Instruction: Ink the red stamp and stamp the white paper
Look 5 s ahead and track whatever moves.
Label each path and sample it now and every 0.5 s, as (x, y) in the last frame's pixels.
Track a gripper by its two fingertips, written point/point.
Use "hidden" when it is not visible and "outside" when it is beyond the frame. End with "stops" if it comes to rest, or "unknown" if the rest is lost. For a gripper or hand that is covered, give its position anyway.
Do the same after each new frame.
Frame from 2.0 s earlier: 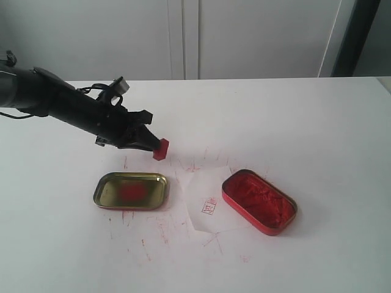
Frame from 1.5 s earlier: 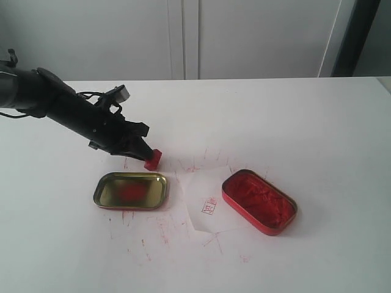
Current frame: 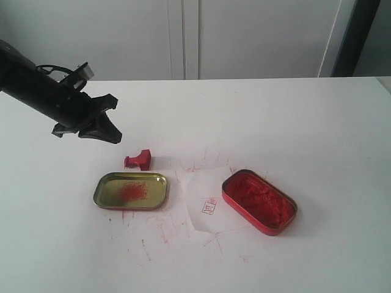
robot's left gripper: (119, 139)/(120, 139) (101, 143)/(103, 143) (91, 144)/(93, 144) (84, 135)/(87, 135) (82, 138)/(84, 138) (81, 138)/(84, 138) (76, 131)/(78, 132) (31, 136)/(34, 136) (6, 143)/(9, 143) outside outside

